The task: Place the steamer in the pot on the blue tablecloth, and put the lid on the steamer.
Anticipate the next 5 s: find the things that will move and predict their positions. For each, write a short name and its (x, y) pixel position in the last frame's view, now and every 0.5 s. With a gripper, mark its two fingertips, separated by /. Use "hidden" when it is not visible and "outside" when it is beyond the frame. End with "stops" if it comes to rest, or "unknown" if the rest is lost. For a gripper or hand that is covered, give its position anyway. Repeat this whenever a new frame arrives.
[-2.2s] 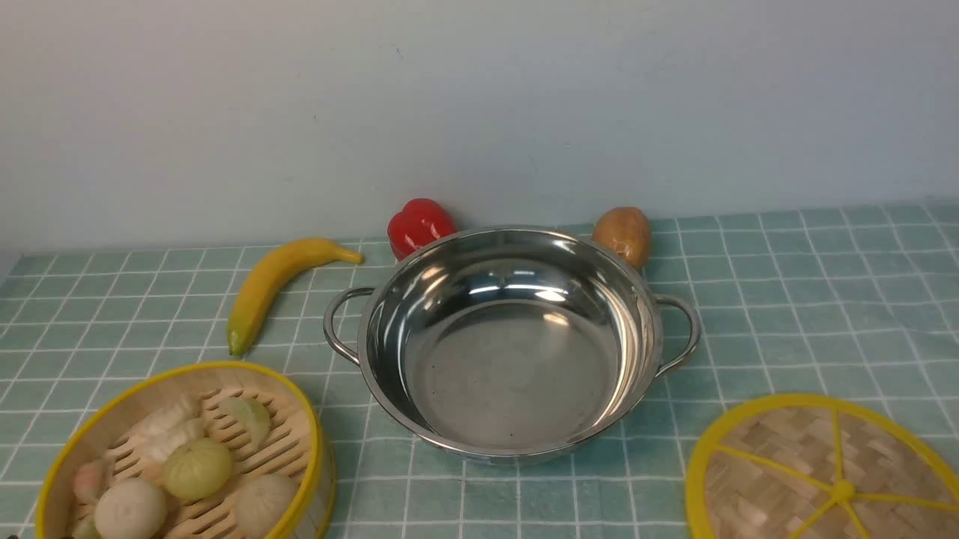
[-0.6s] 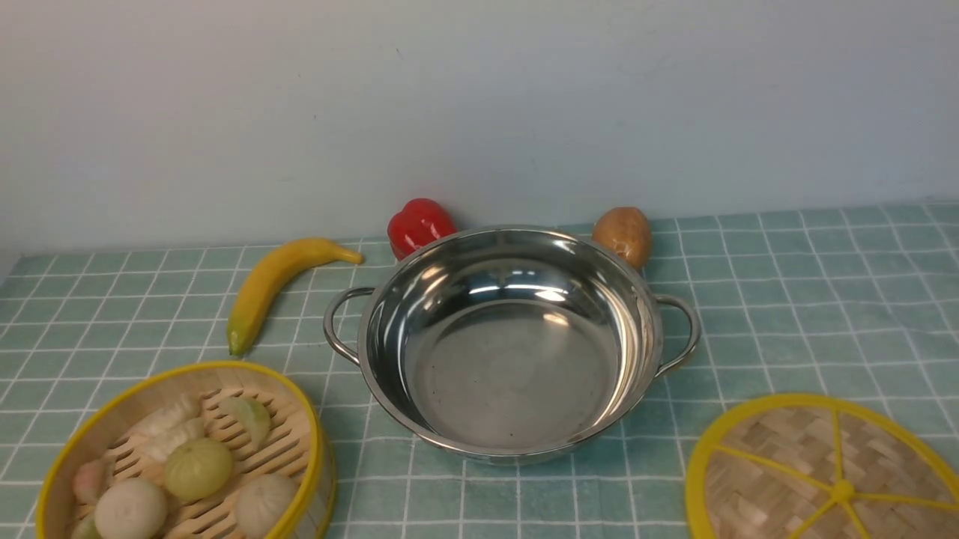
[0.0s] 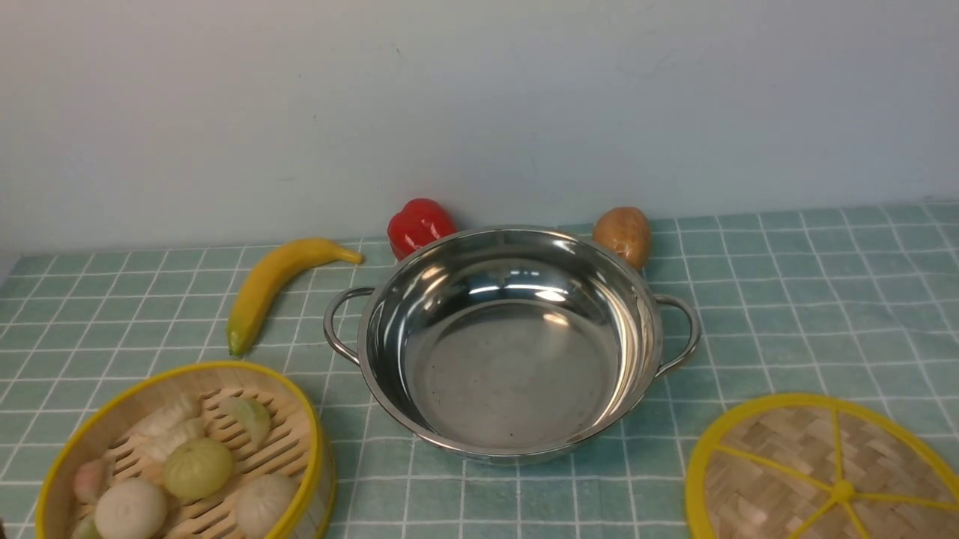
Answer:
bamboo steamer basket with dumplings: (186, 476) (186, 476) (186, 476) (186, 476) (186, 475) (184, 473) (164, 461) (126, 394) (254, 292) (418, 282) (484, 311)
robot's left gripper: outside (68, 533)/outside (167, 532)/outside (201, 535)/outside outside outside outside (146, 482)/(151, 490) (262, 329)/(266, 336) (455, 348)/(457, 357) (486, 384)/(488, 392)

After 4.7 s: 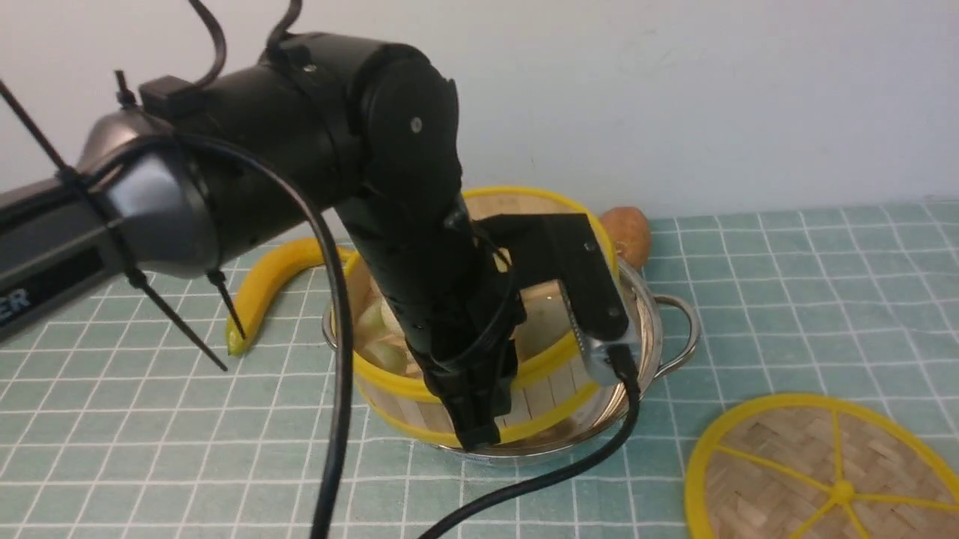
bamboo steamer basket with dumplings: (485, 319) (482, 304) (491, 318) (499, 332) (508, 346) stops
robot's left gripper: (490, 392)/(491, 400) (502, 373)/(504, 381) (525, 375)/(527, 382) (530, 413)/(532, 420) (525, 389)/(537, 430) (480, 127)/(508, 177) outside (128, 53)/(131, 55) (10, 452)/(17, 453) outside outside

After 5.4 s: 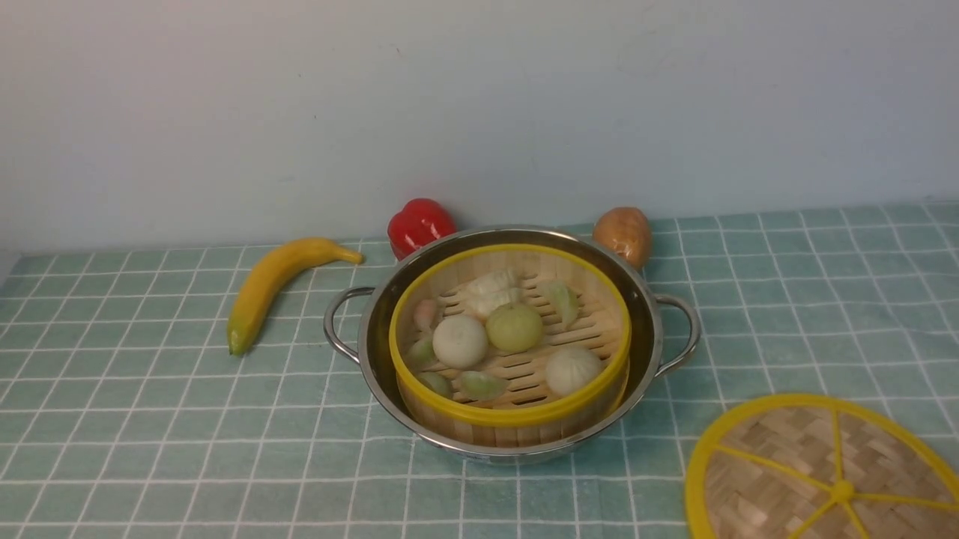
woven lid with yellow rim: (838, 499) (838, 499) (838, 499) (838, 499) (838, 499) (838, 499) (838, 499) (838, 499) (866, 457) (872, 391) (712, 338)
robot's right gripper: outside outside outside outside outside (881, 463)/(921, 448) (835, 487)/(866, 469) (834, 497)/(860, 482) (844, 503)/(861, 494) (906, 338)/(928, 328) (628, 232)/(641, 218)

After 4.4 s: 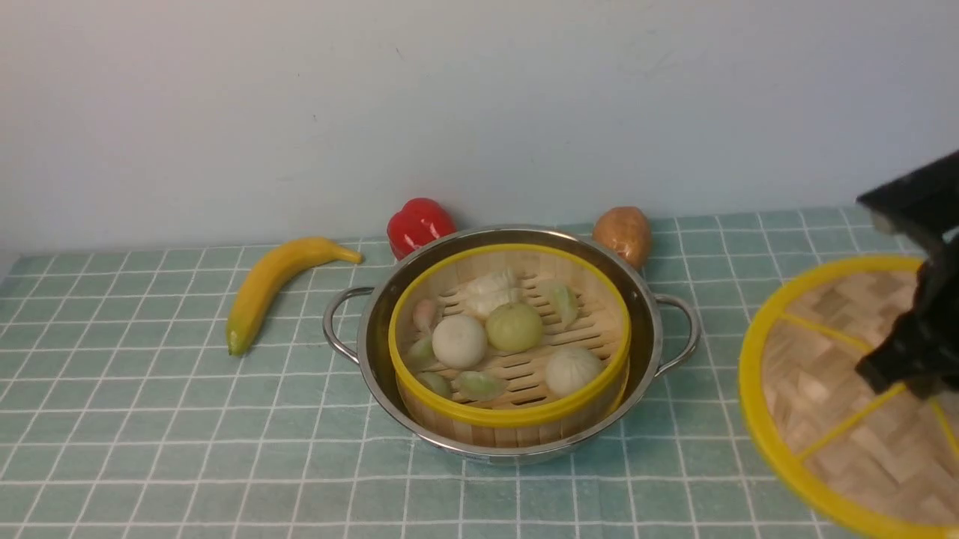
woven lid with yellow rim: (904, 401) (744, 348) (584, 295) (528, 286) (542, 307) (524, 303) (519, 305) (518, 300) (514, 288) (508, 293) (508, 306)
robot's right gripper: (922, 379)/(944, 369) (684, 232)/(699, 219) (538, 247)/(548, 233) (534, 218)/(546, 204) (557, 282)/(569, 269) (538, 286)/(547, 272) (531, 278)/(539, 263) (523, 285)/(530, 270) (526, 268)/(533, 252) (523, 268)/(530, 253) (516, 286)/(523, 271)

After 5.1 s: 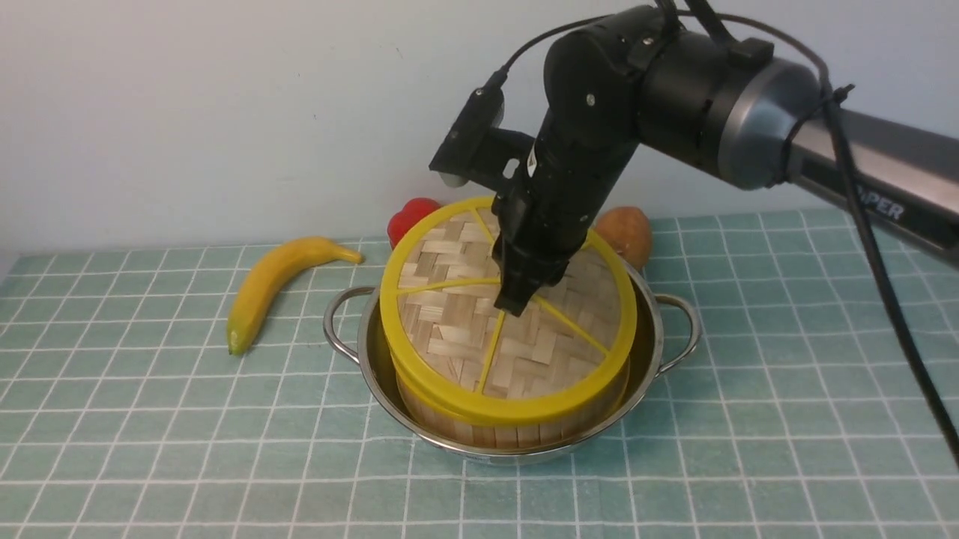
robot's right gripper: (514, 284)/(522, 269) (509, 276)/(516, 261) (509, 293)/(516, 279) (509, 282)/(514, 266) (505, 294)/(510, 279) (502, 292)/(511, 265) (511, 95)/(517, 87) outside (664, 94)/(670, 90) outside outside

